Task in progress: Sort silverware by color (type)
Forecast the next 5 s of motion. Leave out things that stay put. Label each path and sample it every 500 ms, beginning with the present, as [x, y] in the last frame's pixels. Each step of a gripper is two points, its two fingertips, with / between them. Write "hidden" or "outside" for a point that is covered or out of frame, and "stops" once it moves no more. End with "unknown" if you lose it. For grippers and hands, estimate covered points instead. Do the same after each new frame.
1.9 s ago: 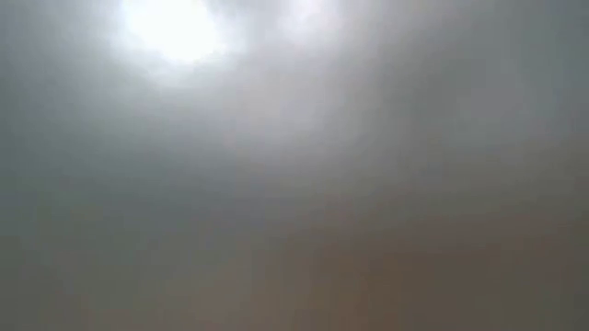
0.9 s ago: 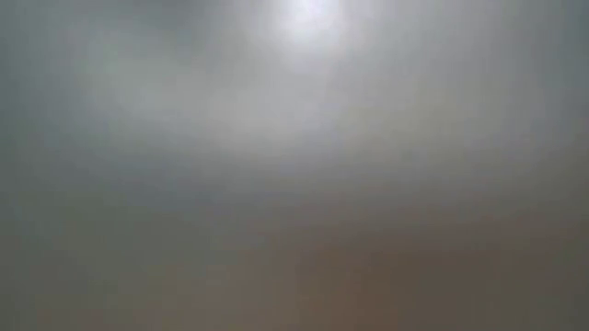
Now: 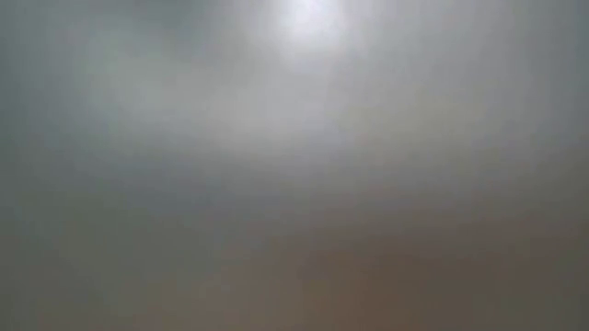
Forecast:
robot's left gripper: [210, 50]/[215, 38] [217, 52]/[223, 39] [236, 48]/[241, 31] [242, 51]/[248, 37] [246, 39]/[252, 24] [245, 40]/[252, 26] stops
robot's right gripper: outside [471, 75]/[465, 86] [362, 116]/[366, 122] [350, 174]/[356, 176] [323, 189]/[328, 190] [322, 200]/[327, 201] [325, 201]/[330, 202] [328, 203]/[333, 204] [325, 212]/[330, 212] [327, 212]/[329, 212] [314, 180]/[316, 181]

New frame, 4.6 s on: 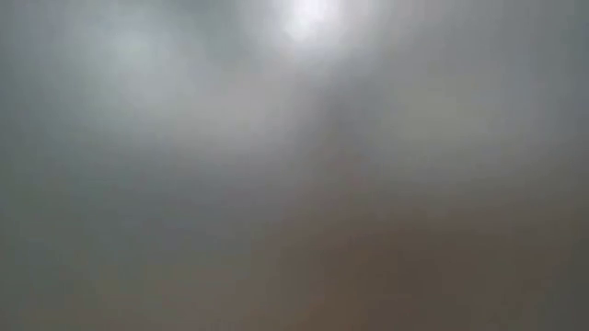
robot's left gripper: [244, 41]/[250, 28] [243, 42]/[250, 29] [220, 66]/[232, 60] [238, 53]/[247, 44] [248, 44]/[258, 35] [245, 38]/[252, 31] [245, 39]/[252, 33] [248, 34]/[252, 30] [252, 24]/[253, 22] [269, 26]/[269, 24] outside
robot's right gripper: [327, 210]/[329, 210] [311, 170]/[313, 171] [297, 99]/[299, 100] [281, 75]/[283, 76] [267, 78]/[269, 78] [267, 69]/[269, 69] [263, 61]/[266, 61] [260, 57]/[263, 57] [262, 59]/[270, 58] [321, 66]/[328, 66] [337, 45]/[346, 49]

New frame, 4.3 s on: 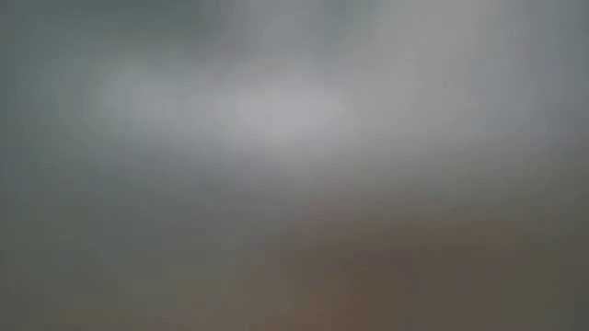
robot's left gripper: [250, 22]/[251, 20] [276, 25]/[276, 22] outside [171, 19]/outside [187, 46]/outside [219, 6]/outside outside [206, 27]/[214, 23] [201, 35]/[209, 32] [201, 33]/[210, 30] [192, 54]/[205, 51]
robot's right gripper: [296, 69]/[304, 69] [337, 48]/[345, 51] [339, 49]/[348, 53] [353, 55]/[363, 58] [354, 67]/[364, 68] [344, 142]/[352, 141] [328, 161]/[337, 163] [311, 193]/[318, 193] [297, 210]/[304, 210] [304, 208]/[305, 208] [289, 150]/[290, 150]

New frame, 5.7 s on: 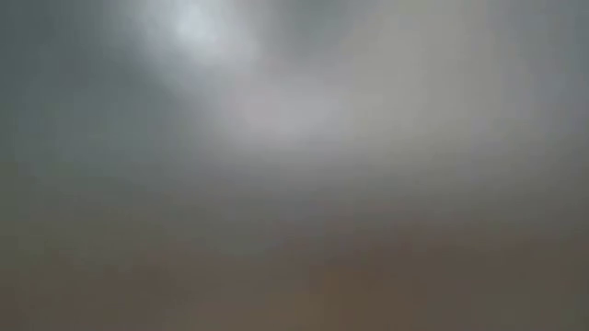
robot's left gripper: [177, 112]/[190, 113] [248, 132]/[257, 132] [241, 73]/[246, 62] [239, 70]/[243, 58] [245, 63]/[249, 44] [260, 58]/[266, 46] [261, 54]/[263, 52] [261, 38]/[262, 35] outside outside outside
robot's right gripper: [280, 82]/[280, 82] [313, 81]/[314, 81] [312, 83]/[313, 83] [275, 71]/[276, 71] [266, 65]/[267, 65] [266, 66]/[267, 66] [269, 67]/[269, 66] [313, 49]/[315, 48] [351, 38]/[356, 39] [356, 64]/[359, 63] [371, 94]/[374, 92]

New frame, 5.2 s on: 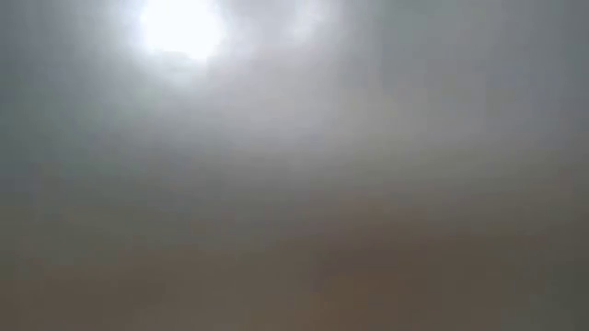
robot's left gripper: outside outside outside outside outside [147, 8]/outside stops
robot's right gripper: [371, 93]/[374, 92] [370, 93]/[373, 92] [370, 93]/[373, 92] [361, 116]/[362, 115] [341, 155]/[334, 151] [332, 164]/[325, 161] [326, 200]/[319, 197] [332, 207]/[324, 204] [330, 215]/[324, 213] [318, 204]/[318, 204] [319, 204]/[318, 204]

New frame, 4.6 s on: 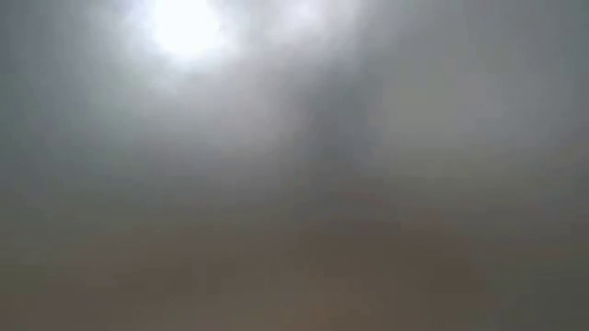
robot's left gripper: [149, 9]/outside [149, 9]/outside [149, 9]/outside [151, 11]/outside [155, 15]/outside [161, 21]/outside [173, 24]/[185, 3] [243, 17]/outside [233, 39]/[245, 27] [218, 37]/[227, 23] [212, 12]/outside
robot's right gripper: [318, 204]/[318, 204] [320, 204]/[318, 203] [322, 214]/[318, 212] [323, 218]/[322, 217] [320, 194]/[320, 194] [316, 116]/[316, 116] [338, 77]/[338, 77] [300, 54]/[300, 54] [270, 59]/[270, 59] [255, 51]/[255, 51] [250, 52]/[250, 52]

